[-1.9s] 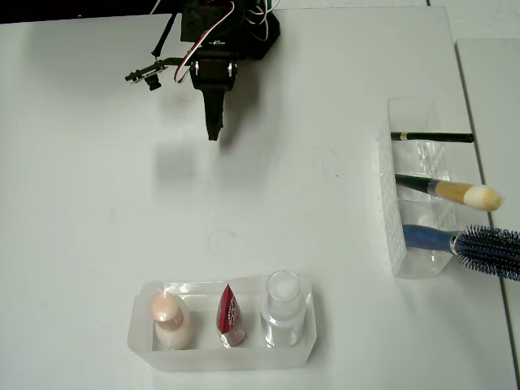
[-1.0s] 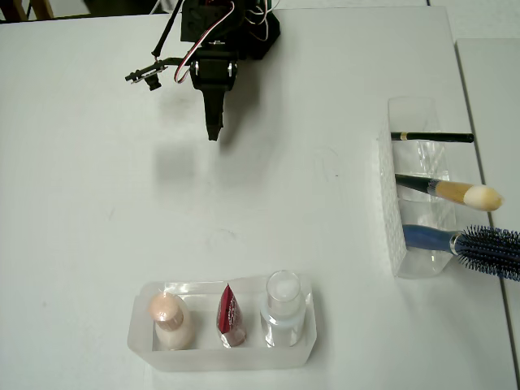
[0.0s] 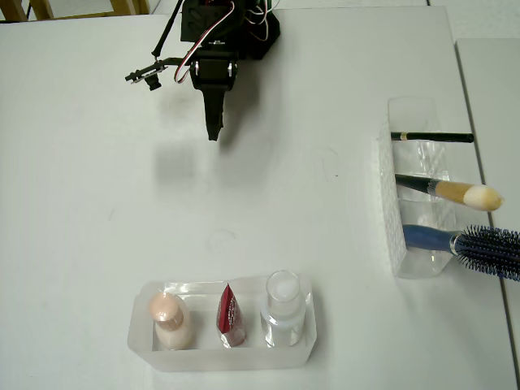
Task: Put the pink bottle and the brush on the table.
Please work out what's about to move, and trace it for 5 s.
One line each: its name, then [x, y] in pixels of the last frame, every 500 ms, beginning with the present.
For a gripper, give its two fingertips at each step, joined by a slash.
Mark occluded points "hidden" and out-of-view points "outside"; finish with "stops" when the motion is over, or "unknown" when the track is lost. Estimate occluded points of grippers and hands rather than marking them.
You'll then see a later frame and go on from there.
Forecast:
gripper: [211, 139]/[211, 139] [211, 139]/[211, 139] [213, 139]/[213, 139] [213, 139]/[213, 139] [212, 140]/[212, 140] [207, 125]/[207, 125] [201, 103]/[201, 103] [191, 114]/[191, 114] [177, 141]/[177, 141] [168, 179]/[168, 179] [155, 221]/[162, 222]

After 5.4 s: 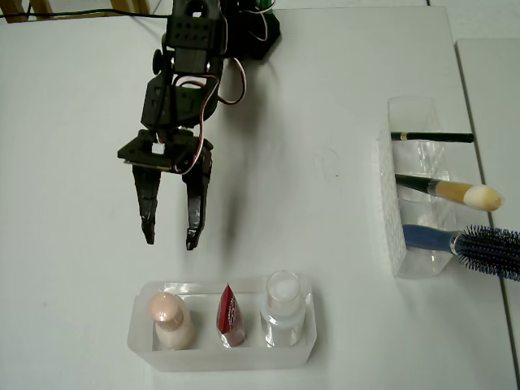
pink bottle: [171, 322] [171, 322] [171, 322] [171, 322] [171, 322] [167, 322] [168, 323] [169, 323] [165, 311] [161, 293] [157, 250]
gripper: [151, 247]/[180, 252] [142, 275]/[191, 283] [124, 297]/[185, 310] [124, 318]/[186, 331] [127, 336]/[180, 346] [132, 345]/[170, 352] [141, 349]/[170, 353] [144, 348]/[163, 351] [139, 344]/[155, 347] [133, 322]/[150, 325] [132, 268]/[150, 271]

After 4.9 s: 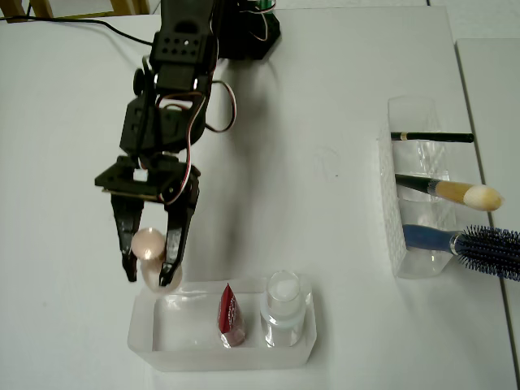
pink bottle: [158, 262] [154, 204] [142, 152] [104, 121] [80, 97] [76, 97] stops
gripper: [130, 285]/[147, 288] [138, 216]/[155, 218] [114, 165]/[129, 170] [73, 127]/[85, 135] [45, 94]/[54, 103] [30, 77]/[37, 88] [26, 84]/[32, 94] [34, 90]/[39, 100] [31, 90]/[36, 100] [31, 90]/[37, 100] [35, 89]/[44, 106]

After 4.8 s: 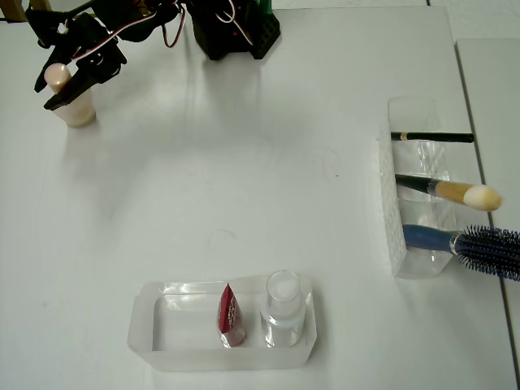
gripper: [33, 90]/[40, 101] [35, 89]/[53, 120] [44, 85]/[75, 138] [31, 75]/[72, 137] [19, 58]/[66, 123] [45, 85]/[111, 141] [129, 136]/[200, 156] [261, 166]/[336, 154] [351, 192]/[416, 163] [423, 202]/[469, 169] [450, 226]/[491, 193]

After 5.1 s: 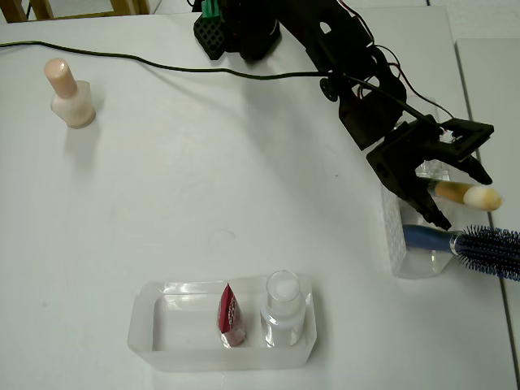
black and gold makeup brush: [449, 190] [449, 190] [449, 190] [448, 191] [449, 185] [448, 162] [416, 128] [334, 110] [247, 98] [178, 88] hidden
gripper: [453, 230]/[494, 197] [469, 228]/[496, 203] [469, 229]/[487, 212] [470, 226]/[477, 220] [472, 224]/[477, 219] [475, 196]/[481, 191] [447, 153]/[454, 147] [306, 159]/[316, 157] [187, 145]/[197, 145] [158, 110]/[166, 111] [131, 95]/[138, 97]

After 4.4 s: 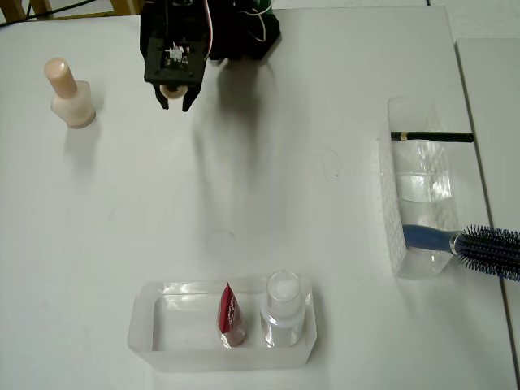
black and gold makeup brush: [178, 88] hidden hidden [124, 100] [124, 107] [121, 119] [121, 131] [123, 141] stops
gripper: [167, 111]/[176, 112] [131, 99]/[139, 101] [117, 92]/[125, 94] [102, 123]/[109, 124] [107, 130]/[113, 132] [97, 142]/[103, 144] [99, 146]/[105, 149] [95, 150]/[113, 158] [88, 148]/[129, 165] [84, 150]/[140, 182] [109, 177]/[148, 203]

